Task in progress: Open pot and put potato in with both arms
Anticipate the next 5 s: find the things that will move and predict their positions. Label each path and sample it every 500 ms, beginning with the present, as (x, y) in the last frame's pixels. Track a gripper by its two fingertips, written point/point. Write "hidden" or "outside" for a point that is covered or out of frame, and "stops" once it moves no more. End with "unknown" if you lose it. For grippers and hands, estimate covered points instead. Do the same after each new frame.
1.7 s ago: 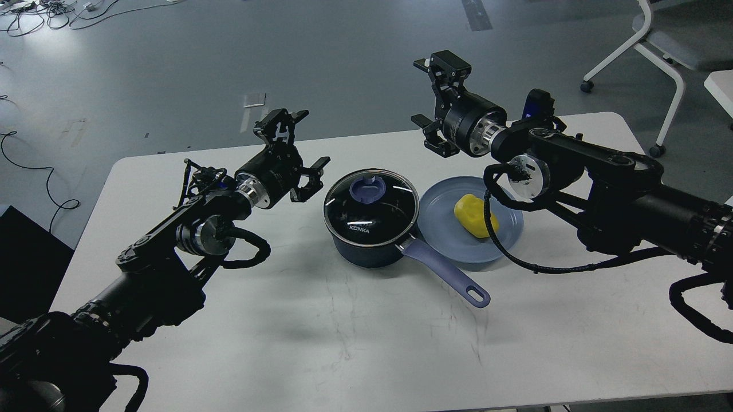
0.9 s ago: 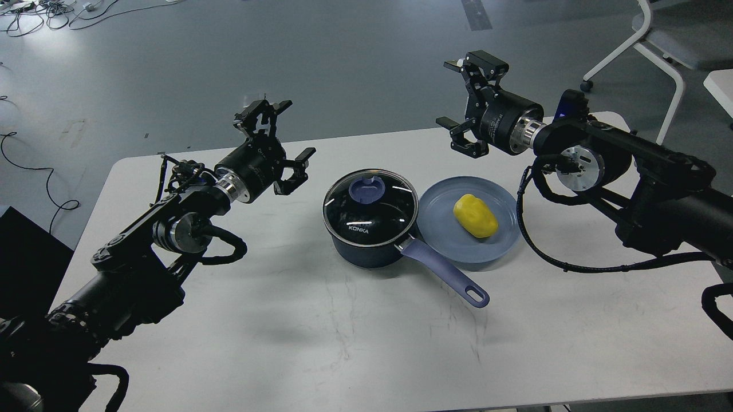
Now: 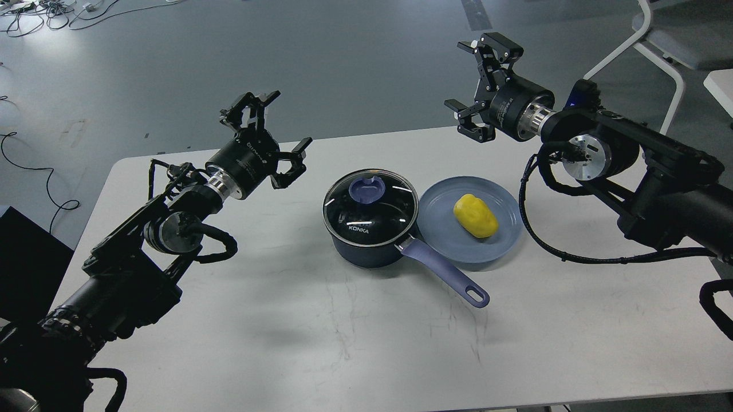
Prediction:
robot's left gripper: (277, 93)/(308, 134) (285, 91)/(310, 134) (351, 79)/(321, 87) (408, 165)/(375, 132) (422, 195)/(392, 158) (403, 198)/(373, 164) (399, 196)/(368, 164) (396, 204)/(366, 174) (397, 212)/(372, 184) (396, 208)/(377, 188) (395, 202)/(377, 182)
robot's right gripper: (458, 44)/(444, 98) (475, 42)/(456, 95) (520, 56)/(492, 105) (536, 60)/(508, 108) (540, 68)/(513, 115) (542, 69)/(514, 116) (541, 71)/(514, 118) (541, 75)/(514, 122) (542, 81)/(516, 127) stops

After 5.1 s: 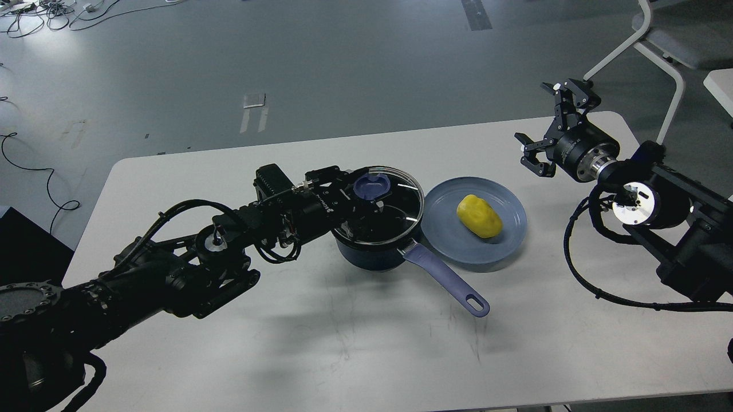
glass lid with blue knob: (377, 205) (320, 207) (266, 212) (260, 243) (262, 248) stops
yellow potato: (480, 216) (480, 216) (480, 216) (480, 216) (480, 216) (480, 216) (480, 216) (479, 215) (476, 212) (451, 194) (401, 183)
robot's left gripper: (395, 198)/(377, 179) (340, 154)/(320, 138) (278, 203)/(257, 190) (275, 237)/(252, 225) (278, 237)/(245, 224) (262, 137)/(230, 139) (242, 4)/(248, 56) (251, 33)/(257, 81) stops
robot's right gripper: (541, 85)/(515, 131) (538, 86)/(514, 132) (533, 92)/(510, 138) (535, 92)/(512, 138) (536, 93)/(513, 139) (519, 78)/(509, 123) (462, 177)/(495, 162) (463, 216)/(492, 200) (466, 218)/(478, 209) (443, 166)/(451, 159) (375, 188)/(392, 165)

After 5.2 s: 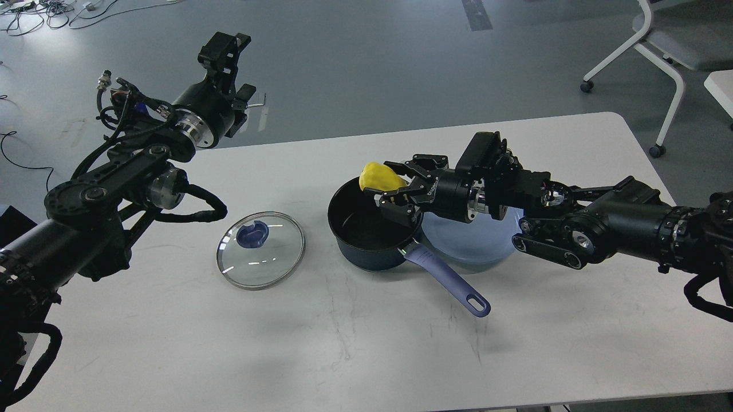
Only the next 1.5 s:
yellow potato: (383, 180) (361, 227) (373, 240) (374, 244)
robot's left gripper: (247, 35)/(254, 81) (254, 41)/(261, 87) (262, 116)/(278, 159) unknown
robot's right gripper: (366, 202)/(391, 169) (362, 115)/(395, 108) (476, 70)/(470, 119) unknown

